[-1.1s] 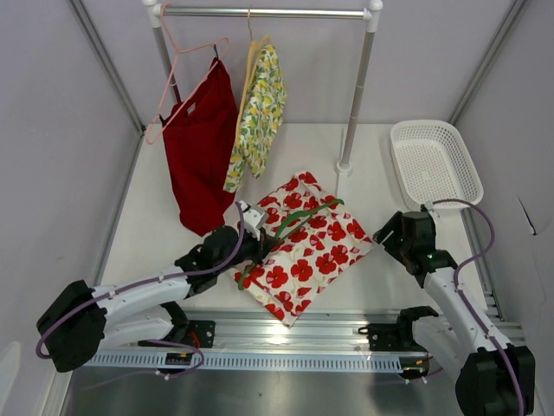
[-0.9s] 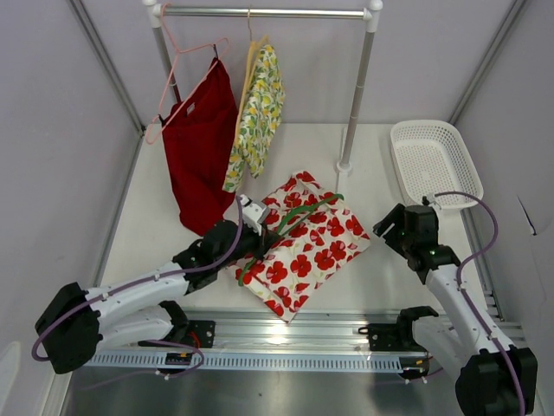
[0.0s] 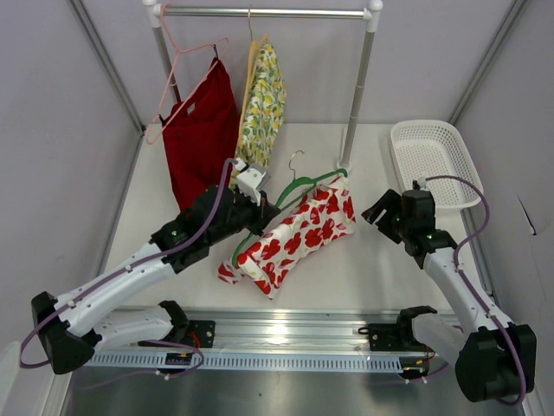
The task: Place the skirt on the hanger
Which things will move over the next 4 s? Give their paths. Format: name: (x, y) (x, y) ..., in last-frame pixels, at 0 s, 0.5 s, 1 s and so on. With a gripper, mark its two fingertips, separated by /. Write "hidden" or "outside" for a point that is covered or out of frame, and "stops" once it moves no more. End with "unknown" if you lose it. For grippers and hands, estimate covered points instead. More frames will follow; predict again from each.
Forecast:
white skirt with red flowers: (294, 236) (288, 197) (297, 167) (311, 125) (297, 111) (304, 113) (298, 117) (296, 116) (302, 114)
green hanger: (289, 202) (282, 163) (291, 126) (307, 84) (296, 70) (302, 73) stops
robot's left gripper: (278, 209)/(278, 209) (270, 169)/(270, 169) (284, 136)/(284, 136) (302, 93)/(302, 93) (293, 78)/(293, 78) (297, 80)/(297, 80) (287, 79)/(307, 80) (250, 106)/(276, 112) (217, 184)/(240, 195)
robot's right gripper: (364, 213)/(380, 225) (366, 197)/(382, 209) (366, 190)/(383, 201) (365, 185)/(382, 195) (366, 184)/(384, 195) (367, 184)/(385, 194) (367, 184)/(385, 194) (359, 182)/(381, 191) (364, 182)/(390, 190)

